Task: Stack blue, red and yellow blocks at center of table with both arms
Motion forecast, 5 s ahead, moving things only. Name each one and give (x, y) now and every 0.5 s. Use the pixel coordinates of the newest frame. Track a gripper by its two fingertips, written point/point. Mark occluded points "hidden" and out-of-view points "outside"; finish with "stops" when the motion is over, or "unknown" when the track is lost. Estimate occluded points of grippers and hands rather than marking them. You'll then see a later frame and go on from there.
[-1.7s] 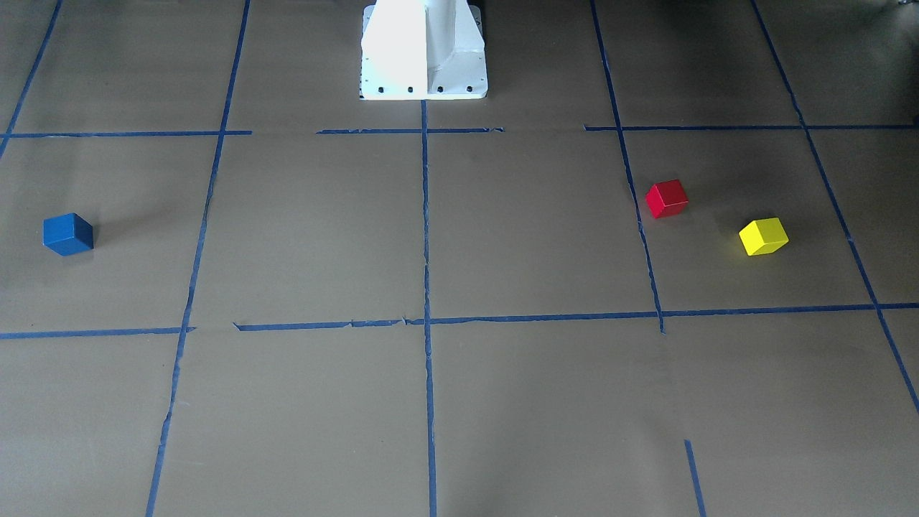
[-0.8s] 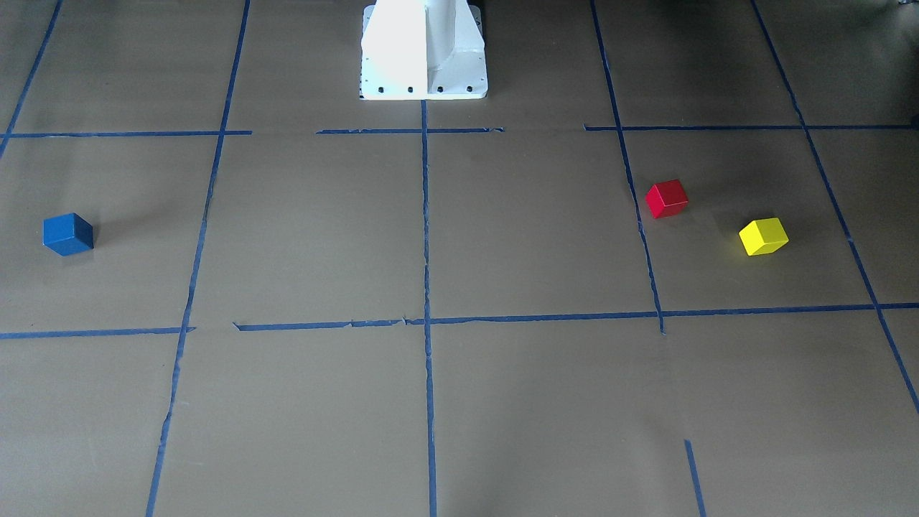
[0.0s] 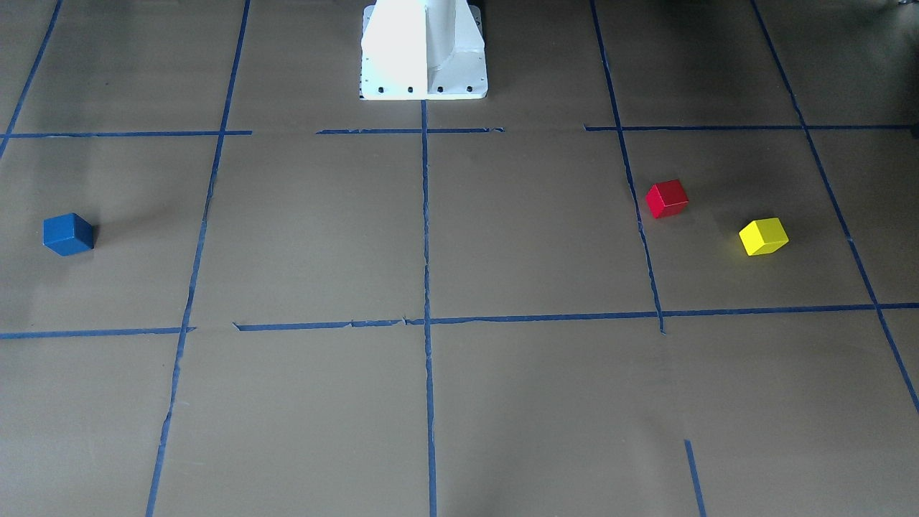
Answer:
blue block: (69, 234) (69, 234) (69, 234) (70, 234) (98, 232) (181, 225) (358, 203) (390, 212) (422, 221) stops
robot's right gripper: outside (56, 191)/(1, 209) (77, 219)/(22, 235) (91, 229)/(40, 243) (95, 234)/(64, 245) (199, 224)/(171, 236) (371, 204)/(342, 209) (452, 217)/(423, 216) (448, 230)/(420, 228) (441, 232)/(413, 231) (438, 232)/(409, 231)

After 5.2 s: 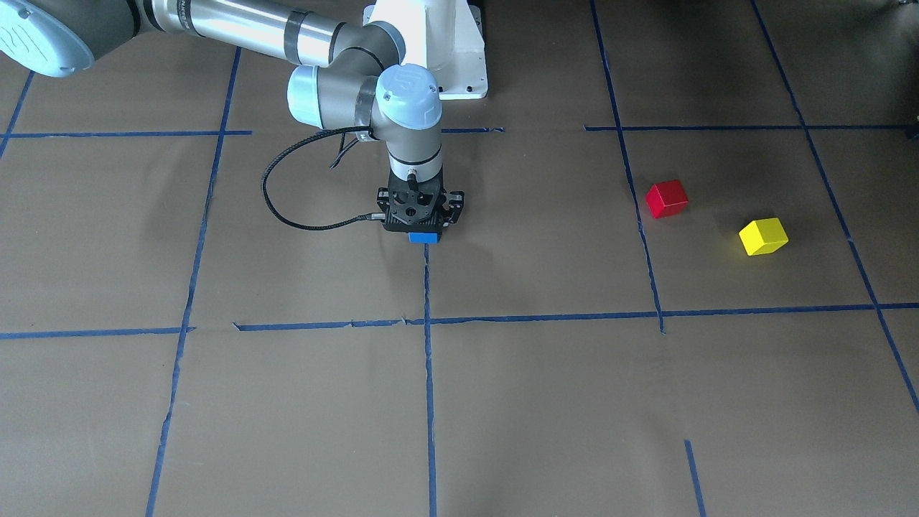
red block: (666, 198) (666, 198) (666, 198) (666, 198) (666, 198) (659, 198) (648, 198) (554, 197) (482, 202) (444, 210) (433, 214)
robot's left gripper: outside/(905, 140) (855, 179)/(808, 162) (760, 194)/(715, 191) (697, 192)/(657, 200) (685, 192)/(646, 202) (681, 195)/(647, 203) (653, 198)/(629, 202) (554, 195)/(525, 196) (475, 207)/(445, 206) (452, 214)/(422, 214) (445, 218)/(415, 218)
robot's right gripper: (443, 230)/(407, 229) (452, 214)/(401, 218) (391, 200)/(337, 206) (356, 196)/(301, 201) (350, 198)/(296, 202) (351, 198)/(296, 202) (345, 199)/(290, 203) (285, 215)/(229, 216) (201, 221)/(142, 225) (187, 220)/(128, 225) (187, 221)/(127, 225)

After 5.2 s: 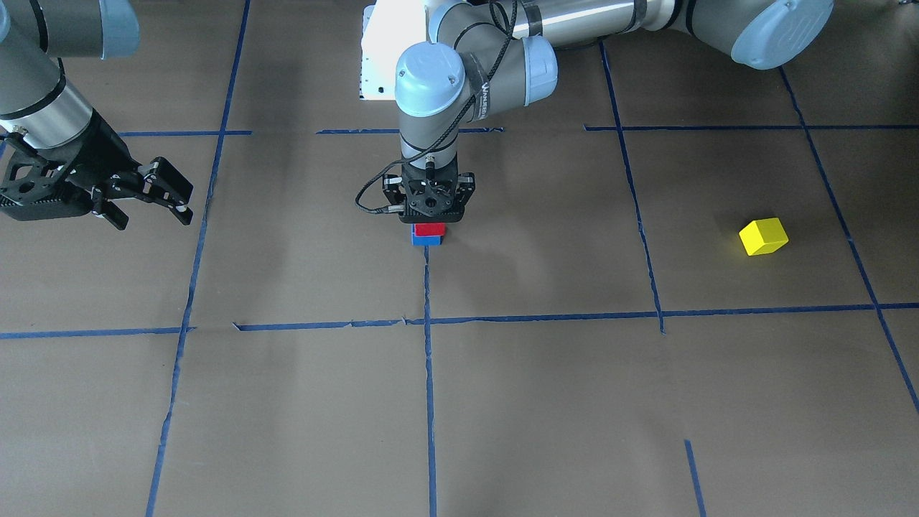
robot's left gripper: (442, 217)/(413, 218) (440, 215)/(410, 216) (441, 214)/(409, 215) (447, 202)/(395, 202) (519, 188)/(465, 184) (687, 198)/(631, 193) (806, 208)/(755, 204) (811, 220)/(765, 222) (805, 222)/(761, 229) (804, 229)/(761, 236) (802, 233)/(759, 240)

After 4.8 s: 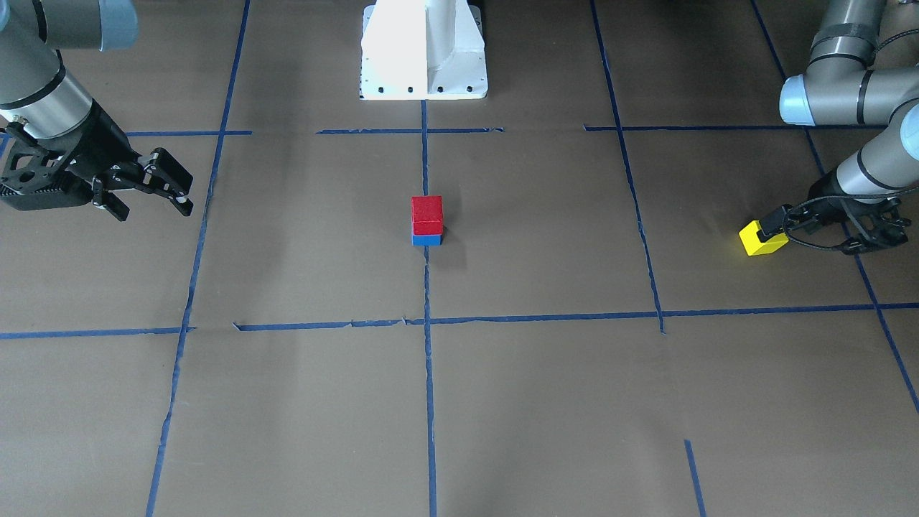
yellow block: (764, 237) (763, 237) (733, 231) (645, 213) (557, 196) (483, 186) (439, 193) (424, 196) stops
robot's left gripper: (803, 232)/(760, 239) (798, 233)/(756, 240) (788, 234)/(746, 239) (762, 236)/(736, 238) (640, 218)/(612, 217) (476, 182)/(444, 180) (434, 194)/(402, 194) (440, 197)/(408, 198) (440, 198)/(408, 199) (439, 199)/(407, 200) (445, 190)/(389, 191)

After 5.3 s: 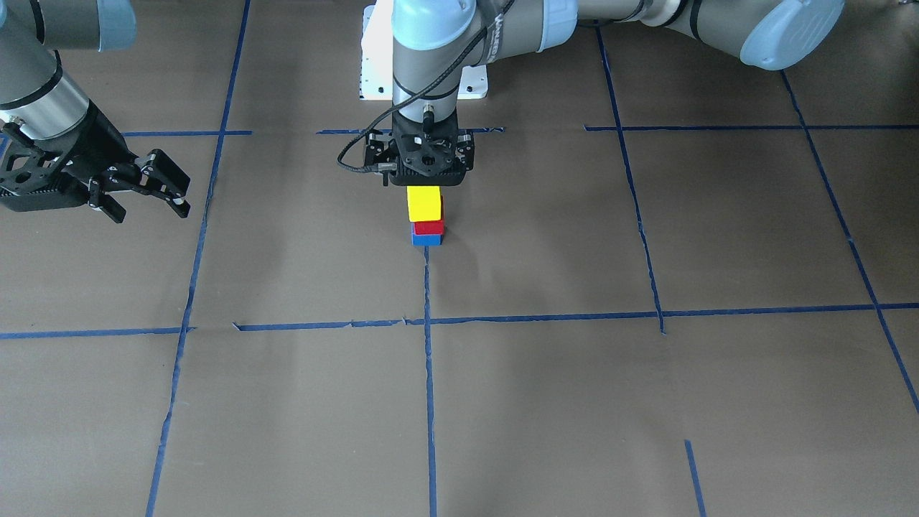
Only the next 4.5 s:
robot's left gripper: (454, 180)/(395, 179) (564, 170)/(506, 162) (743, 189)/(683, 175) (914, 198)/(854, 177) outside outside outside outside outside outside
robot's right gripper: (181, 214)/(120, 219) (93, 215)/(27, 222) outside outside outside outside outside outside outside outside

